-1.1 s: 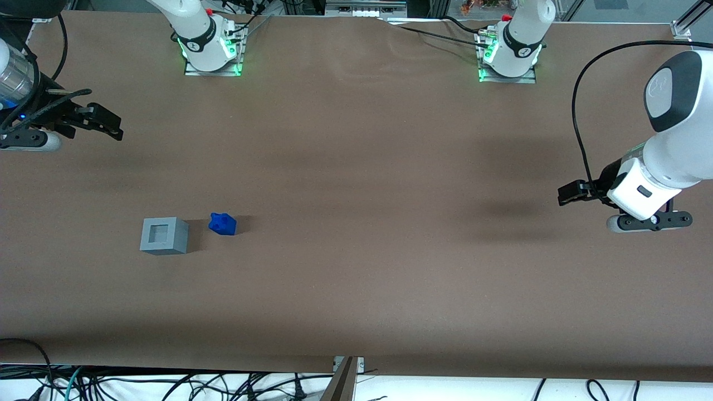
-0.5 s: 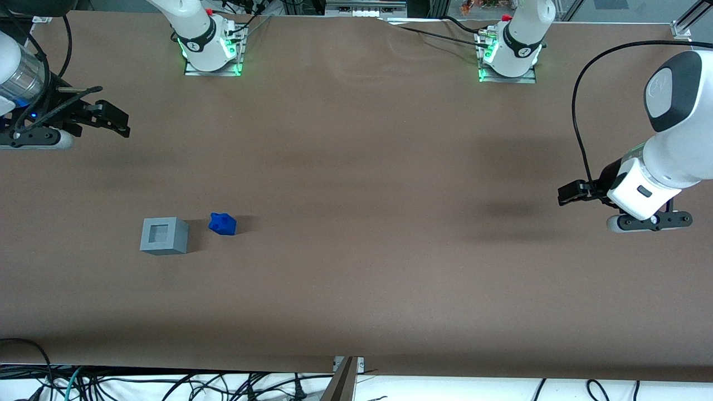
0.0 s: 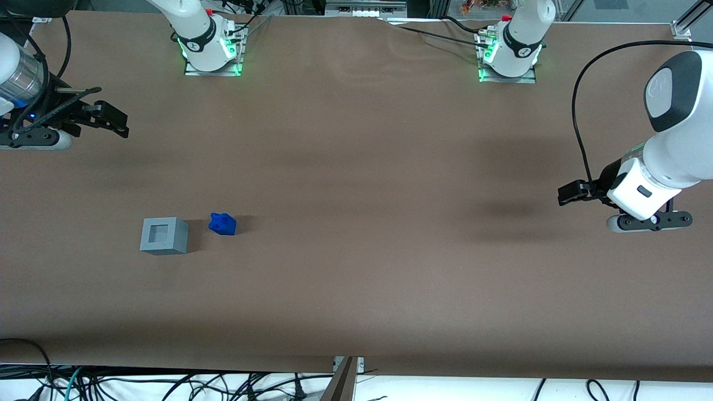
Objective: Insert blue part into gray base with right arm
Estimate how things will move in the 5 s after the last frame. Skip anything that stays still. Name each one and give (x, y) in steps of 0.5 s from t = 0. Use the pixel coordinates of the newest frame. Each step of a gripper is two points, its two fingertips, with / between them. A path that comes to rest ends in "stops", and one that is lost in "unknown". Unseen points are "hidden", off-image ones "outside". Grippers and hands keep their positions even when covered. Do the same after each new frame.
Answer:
blue part: (223, 224) (223, 224) (223, 224) (223, 224) (223, 224) (223, 224) (222, 224) (219, 224) (179, 215) (145, 220) (142, 227)
gripper: (81, 133)/(124, 134) (76, 142)/(119, 143) (79, 147)/(122, 148) (92, 152)/(134, 151) (160, 213)/(194, 216) (192, 227)/(222, 231) (204, 218)/(232, 222) (213, 220)/(228, 222) (172, 207)/(191, 206) (127, 214)/(145, 211) (131, 225)/(148, 223)

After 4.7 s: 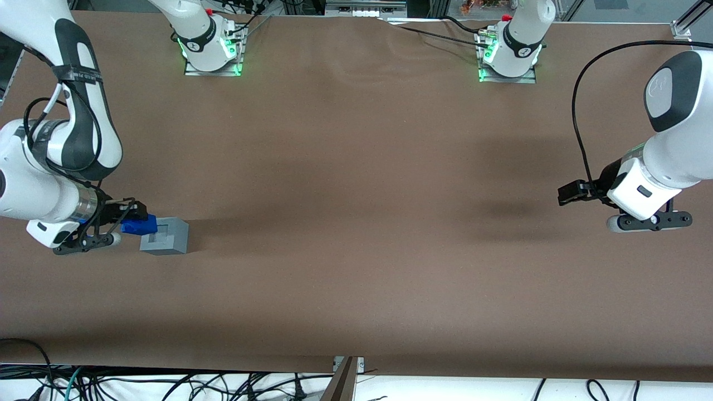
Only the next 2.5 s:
blue part: (139, 224) (143, 228) (148, 230) (151, 231) stops
gripper: (128, 221)/(146, 217) (132, 226)/(149, 223) (136, 225)/(153, 224) (138, 229)/(155, 227) (140, 230)/(157, 229) (128, 234)/(160, 233)

